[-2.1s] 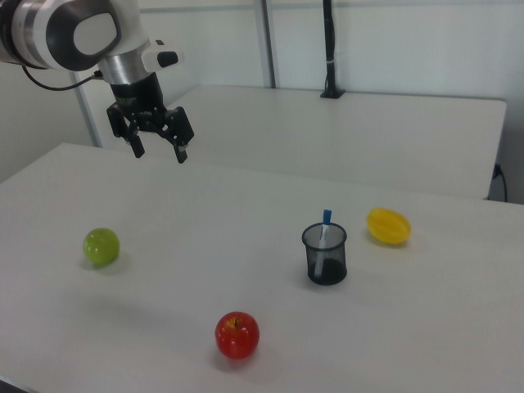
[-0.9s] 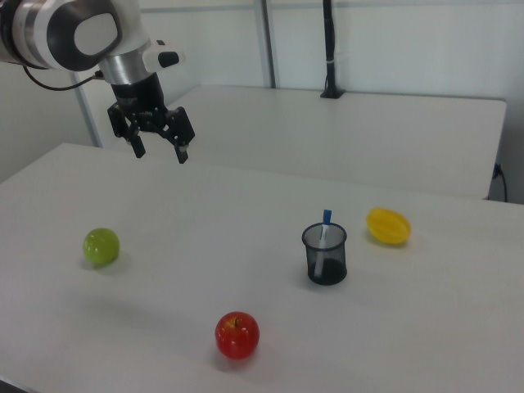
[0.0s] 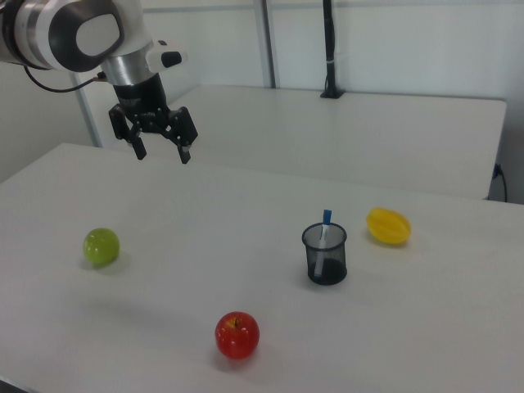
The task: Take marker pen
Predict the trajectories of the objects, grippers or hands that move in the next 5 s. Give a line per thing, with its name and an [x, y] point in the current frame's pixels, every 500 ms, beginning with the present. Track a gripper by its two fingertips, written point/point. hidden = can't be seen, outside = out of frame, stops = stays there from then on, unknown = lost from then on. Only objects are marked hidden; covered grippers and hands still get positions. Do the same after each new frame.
blue and white marker pen: [323, 242] [323, 242] [323, 242] [323, 242] [323, 242] [323, 242] [323, 242] [323, 240] [324, 236] [325, 233] [313, 214]
gripper: [184, 162]/[144, 159] [203, 167]/[162, 164] [244, 168]/[204, 164] [285, 172]/[247, 169] [312, 180]/[274, 177] [327, 192]/[292, 188] [332, 204]/[305, 199] [336, 210]/[312, 205] [338, 220]/[318, 216] [332, 217]/[326, 215] [336, 174]/[329, 172]

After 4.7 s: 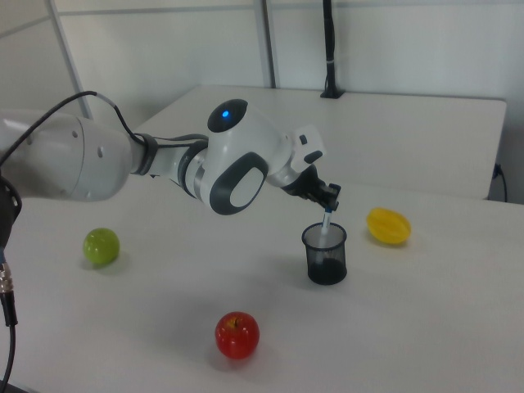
blue and white marker pen: [325, 231] [304, 202] [272, 191] [220, 216] [167, 241] [161, 251] [162, 255] [164, 258] stops
gripper: [333, 207]/[327, 206] [334, 153]/[327, 151] [280, 169]/[273, 167] [213, 199]/[207, 197] [183, 223]/[177, 221] [177, 233]/[171, 231] [183, 236]/[159, 227] [180, 214]/[150, 202] [161, 179]/[132, 163] [151, 160]/[122, 143] [173, 158]/[136, 147]

